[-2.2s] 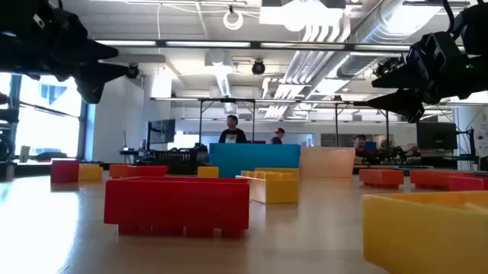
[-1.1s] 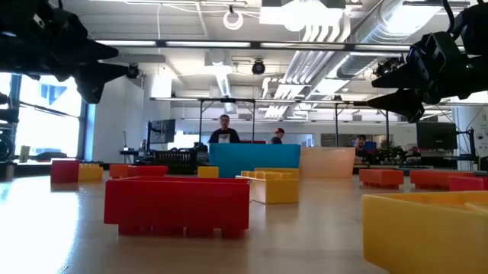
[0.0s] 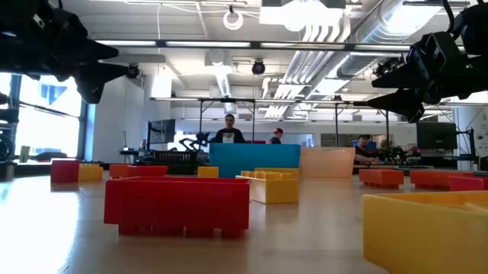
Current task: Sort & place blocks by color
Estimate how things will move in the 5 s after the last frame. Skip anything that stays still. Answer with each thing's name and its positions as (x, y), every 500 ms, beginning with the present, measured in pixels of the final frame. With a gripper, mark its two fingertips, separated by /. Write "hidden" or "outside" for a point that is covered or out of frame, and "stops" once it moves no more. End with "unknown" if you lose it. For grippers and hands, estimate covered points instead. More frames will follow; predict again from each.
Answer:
robot's left gripper: (129, 70)/(120, 55) (129, 70)/(120, 55) (129, 70)/(120, 55) (129, 70)/(120, 55) (129, 70)/(120, 55) (129, 70)/(120, 55) (129, 70)/(120, 55) (129, 70)/(120, 55) (130, 54)/(120, 37) (130, 48)/(120, 29) (132, 51)/(125, 29)
robot's right gripper: (371, 87)/(367, 104) (371, 87)/(367, 104) (371, 87)/(367, 104) (371, 87)/(367, 104) (365, 85)/(367, 106) (365, 53)/(364, 77) (370, 54)/(376, 76) (385, 84)/(402, 102) (403, 123)/(425, 136) (419, 151)/(440, 155) (422, 174)/(443, 174)

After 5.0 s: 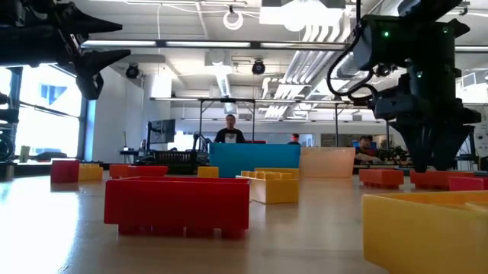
orange block: (441, 180) (437, 178) (430, 174) (379, 130) (332, 97) (317, 95) (316, 108) (315, 125) (313, 142) hidden hidden
robot's left gripper: (132, 51)/(125, 29) (132, 51)/(125, 30) (132, 50)/(125, 28) (132, 50)/(125, 29) (127, 15)/outside (137, 30)/(132, 13) (154, 54)/(156, 41) (146, 93)/(153, 82) (144, 103)/(151, 93) (126, 127)/(131, 119) (101, 149)/(110, 143)
robot's right gripper: (422, 174)/(443, 174) (435, 190)/(454, 186) (426, 179)/(436, 178) (369, 132)/(380, 133) (320, 100)/(330, 102) (297, 87)/(306, 89) (307, 100)/(316, 102) (308, 133)/(316, 134) (308, 153)/(317, 153) stops

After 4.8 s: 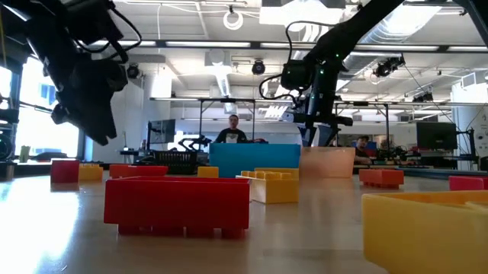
yellow block: (87, 173) (87, 173) (87, 173) (87, 173) (87, 172) (93, 164) (118, 139) (145, 118) (167, 120) (179, 135) (183, 142)
robot's left gripper: (107, 145)/(114, 139) (76, 157)/(87, 153) (74, 157)/(87, 153) (79, 168)/(92, 165) (72, 179)/(81, 179) (84, 170)/(89, 169) (114, 144)/(118, 143) (151, 119)/(153, 118) (170, 123)/(174, 123) (179, 144)/(183, 144) (185, 146)/(190, 146)
robot's right gripper: (306, 154)/(318, 154) (299, 144)/(310, 145) (290, 132)/(301, 133) (290, 132)/(301, 133) (290, 132)/(302, 133) (289, 132)/(300, 133) (280, 129)/(292, 133) (275, 127)/(289, 130) (279, 128)/(292, 130) (282, 130)/(295, 131) (282, 130)/(294, 133)

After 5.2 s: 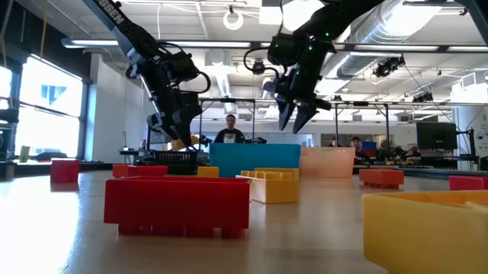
red block: (479, 188) (479, 188) (479, 188) (479, 188) (479, 188) (479, 188) (479, 188) (479, 188) (478, 188) (476, 188) (459, 181)
robot's left gripper: (183, 146)/(190, 146) (183, 146)/(190, 146) (189, 133)/(195, 132) (196, 131)/(200, 129) (201, 130)/(204, 127) (201, 128)/(206, 122) (197, 122)/(203, 114) stops
robot's right gripper: (281, 130)/(292, 133) (290, 115)/(302, 119) (304, 89)/(320, 95) (322, 81)/(339, 87) (351, 58)/(363, 71) (416, 28)/(405, 50) outside/(440, 54) outside/(450, 107) outside/(460, 142) outside/(481, 185) outside/(475, 199)

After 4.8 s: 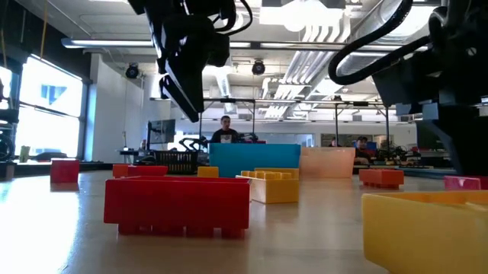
red block: (476, 188) (433, 170) (390, 151) (323, 126) (293, 124) (268, 110) (252, 107) (248, 134) hidden hidden hidden
robot's left gripper: (197, 121)/(201, 113) (202, 125)/(205, 120) (200, 129)/(203, 126) (200, 130)/(203, 129) (195, 132)/(201, 129) (189, 134)/(199, 130) (167, 137)/(176, 134) (163, 137)/(170, 134) (164, 135)/(170, 132) (111, 126)/(114, 126) (111, 125)/(114, 125)
robot's right gripper: outside/(478, 195) (476, 203)/(456, 197) (375, 155)/(375, 156) (314, 129)/(320, 130) (287, 127)/(289, 128) (262, 112)/(264, 114) (242, 110)/(246, 112) (244, 144)/(249, 146) (248, 153)/(253, 155) (251, 156)/(256, 157) (252, 157)/(260, 160)

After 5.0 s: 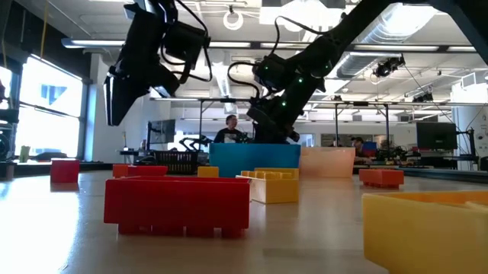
orange block: (124, 172) (124, 172) (124, 172) (124, 172) (124, 172) (124, 172) (124, 172) (127, 170) (137, 167) (147, 163) (197, 150)
robot's left gripper: (111, 125)/(114, 125) (104, 122)/(118, 125) (131, 129)/(150, 131) (134, 129)/(154, 132) (113, 142)/(135, 145) (115, 151)/(136, 154) (113, 160)/(134, 164) (112, 169)/(133, 174) (122, 176)/(135, 179) (151, 162)/(161, 164) (201, 154)/(209, 150)
robot's right gripper: (252, 157)/(260, 160) (248, 138)/(255, 140) (235, 108)/(241, 110) (237, 108)/(241, 109) (238, 109)/(242, 110) (239, 109)/(243, 110) (239, 109)/(243, 110) (239, 109)/(243, 110) (240, 110)/(244, 111) (249, 116)/(255, 118) (241, 88)/(249, 99)

